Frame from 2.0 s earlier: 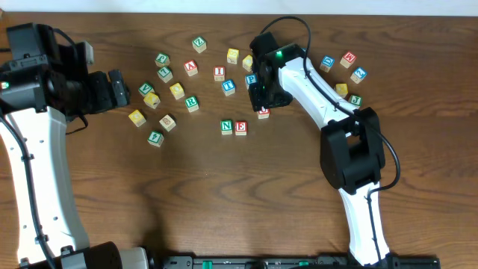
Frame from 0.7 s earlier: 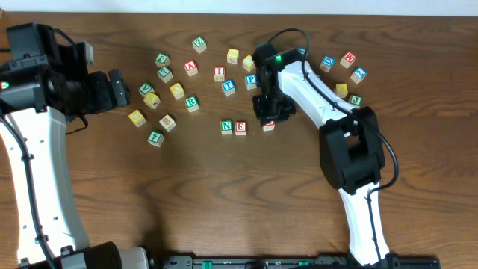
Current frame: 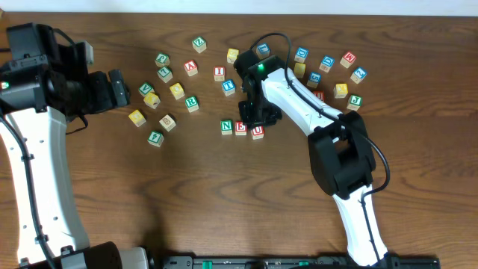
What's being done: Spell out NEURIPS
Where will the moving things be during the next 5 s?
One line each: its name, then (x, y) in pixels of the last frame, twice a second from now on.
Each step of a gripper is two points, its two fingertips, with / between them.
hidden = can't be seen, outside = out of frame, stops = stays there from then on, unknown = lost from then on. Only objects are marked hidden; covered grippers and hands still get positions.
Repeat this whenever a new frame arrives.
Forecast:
robot's right gripper: (251, 128)/(260, 126) (251, 126)/(260, 125) (252, 131)/(266, 129) (255, 131)/(264, 130) (252, 126)/(261, 125) (251, 125)/(261, 125) (250, 126)/(264, 126) (253, 111)/(267, 111) (256, 102)/(274, 102) (254, 96)/(272, 96) (251, 93)/(270, 92)

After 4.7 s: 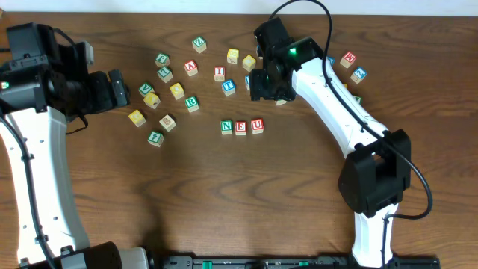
robot's right gripper: (253, 94)/(271, 93) (251, 94)/(270, 93) (248, 96)/(267, 94) (247, 94)/(266, 92) (238, 70)/(259, 67) (236, 68)/(257, 64) (229, 69)/(249, 65) (229, 69)/(249, 64) (227, 71)/(246, 67) (223, 72)/(242, 66) (224, 79)/(243, 73)

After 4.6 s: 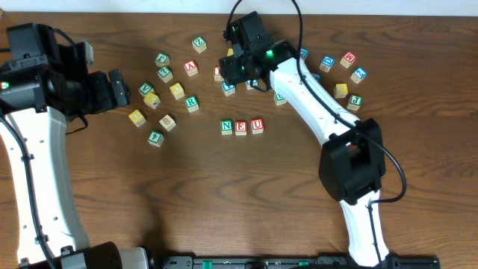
green R block: (192, 104) hidden hidden hidden hidden hidden hidden hidden hidden (278, 112) (276, 117)
robot's right gripper: (221, 73)/(240, 67) (224, 80)/(242, 74) (189, 91)/(206, 82) (187, 103)/(204, 94) (187, 104)/(200, 97) (184, 110)/(196, 103) (187, 107)/(195, 102) (190, 106)/(195, 103) (215, 89)/(221, 86) (271, 97)/(278, 96) (274, 120)/(280, 119)

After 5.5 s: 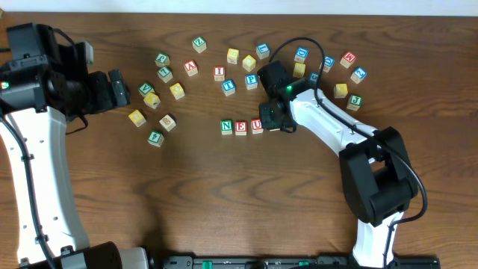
red E block: (240, 128) (240, 128) (239, 128) (237, 128) (237, 129) (237, 129) (235, 129) (232, 129) stops
red U block: (257, 126) (252, 128) (250, 128) (248, 128) (248, 128) (248, 128) (246, 128) (242, 129) stops
green R block: (273, 124) hidden hidden (261, 127) (261, 127) (260, 127) (257, 128) (254, 129) stops
robot's right gripper: (270, 121)/(278, 120) (260, 126)/(269, 125) (256, 127)/(265, 126) (263, 123)/(275, 122) (272, 127)/(280, 127) (269, 127)/(278, 127) (265, 126)/(275, 125) (262, 128)/(271, 127) (236, 89)/(243, 88) (206, 99)/(211, 98) (207, 106)/(211, 104)

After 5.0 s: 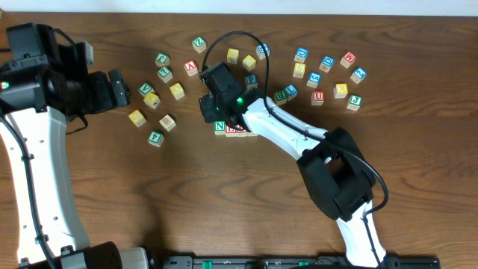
robot's right gripper: (207, 106)/(211, 104) (207, 106)/(211, 104) (210, 107)/(212, 107) (212, 109)/(213, 109) (214, 112)/(215, 111) (215, 113)/(216, 112) (216, 114)/(217, 114) (217, 115)/(218, 115) (218, 117)/(218, 117) (217, 107)/(219, 106) (248, 108)/(250, 108)

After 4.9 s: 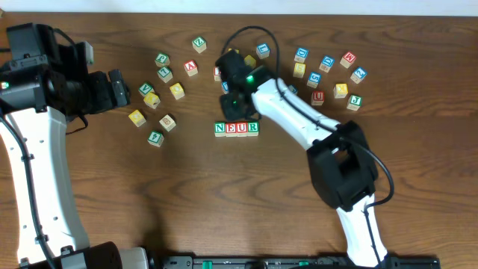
robot's right gripper: (238, 111)/(239, 110) (268, 114)/(270, 113) (264, 126)/(266, 126) (260, 130)/(262, 129) (256, 132)/(259, 132) (268, 120)/(270, 120) (262, 79)/(275, 78) (260, 75)/(278, 73) (272, 60)/(290, 59) (240, 66)/(257, 64) (243, 77)/(260, 74)

